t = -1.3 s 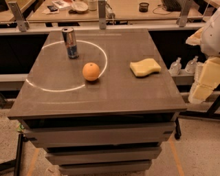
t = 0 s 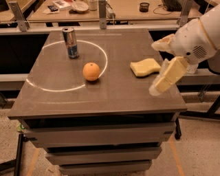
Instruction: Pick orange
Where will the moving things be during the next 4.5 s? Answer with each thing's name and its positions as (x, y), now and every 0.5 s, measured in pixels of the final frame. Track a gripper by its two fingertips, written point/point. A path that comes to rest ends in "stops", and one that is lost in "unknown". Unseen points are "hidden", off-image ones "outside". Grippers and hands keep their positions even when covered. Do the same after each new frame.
robot gripper: (153, 92)/(153, 46) (138, 90)/(141, 45) (129, 88)/(135, 46) (119, 86)/(128, 46) (110, 83)/(119, 46) (101, 81)/(109, 45) (96, 83)/(102, 49) (93, 85)/(99, 53) (91, 83)/(96, 57) (88, 80)/(93, 61)

